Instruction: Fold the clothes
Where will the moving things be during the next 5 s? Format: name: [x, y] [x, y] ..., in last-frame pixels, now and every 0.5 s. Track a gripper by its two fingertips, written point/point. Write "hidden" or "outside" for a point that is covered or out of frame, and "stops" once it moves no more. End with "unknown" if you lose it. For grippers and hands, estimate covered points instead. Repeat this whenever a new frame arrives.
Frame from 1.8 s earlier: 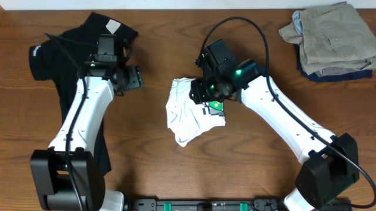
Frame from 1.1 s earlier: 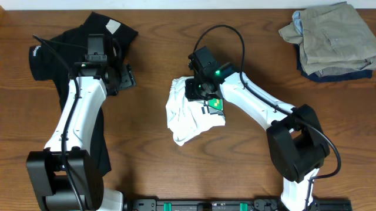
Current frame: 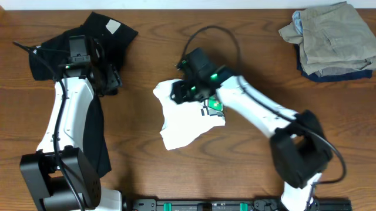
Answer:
white T-shirt with green print: [188, 111] [188, 111] [195, 107] [203, 97] [214, 74] [214, 74] [214, 74] [229, 73] [237, 77] stops
robot's left gripper: [96, 86]/[117, 79] [103, 89]/[123, 82] [103, 89]/[123, 82] [103, 89]/[123, 82] [104, 87]/[124, 80] [107, 87]/[127, 80] [119, 88]/[139, 82] [130, 85]/[149, 80] [148, 80]/[167, 75] [131, 78]/[147, 67] [114, 86]/[130, 74]
robot's right gripper: [174, 96]/[189, 94] [194, 106]/[210, 103] [198, 121]/[215, 116] [214, 96]/[234, 93] [237, 72]/[260, 71] [225, 54]/[249, 49] [223, 65]/[246, 61] [241, 66]/[265, 68] [252, 65]/[278, 70] [221, 56]/[249, 55] [204, 77]/[227, 71]

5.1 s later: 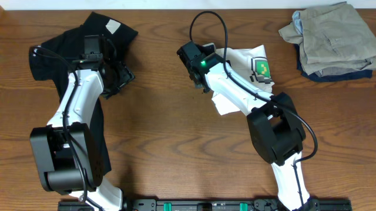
white T-shirt with green print: [240, 76] [241, 75] [246, 75] [255, 75] [280, 29] [357, 25] [352, 27] [347, 30] [344, 33] [339, 35] [333, 34]
robot's right gripper: [206, 76]/[229, 71] [211, 79]/[232, 74] [235, 76]/[244, 75] [247, 71]/[248, 71] [298, 15]/[298, 15] outside [367, 10]/[368, 10] [361, 19]/[361, 19] [305, 35]/[328, 40] [309, 8]/[339, 14] [319, 7]/[349, 13]

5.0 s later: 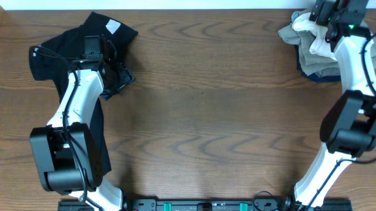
robot's right gripper: [319, 7]/[349, 13] [311, 29]/[337, 34] [325, 9]/[356, 15] [316, 20]/[350, 25] [266, 32]/[299, 29] [251, 32]/[283, 32] [245, 34]/[276, 35] [249, 23]/[282, 17] [267, 57]/[302, 50] [277, 106]/[311, 103] [276, 116]/[308, 114]

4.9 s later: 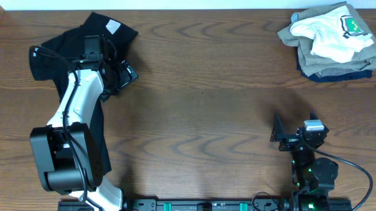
robot's left gripper: [111, 90]/[133, 75] [111, 90]/[133, 75] [111, 90]/[133, 75] [111, 90]/[133, 75] [102, 47]/[133, 41] [97, 81]/[130, 79] [103, 114]/[134, 113] [105, 122]/[135, 121] stops

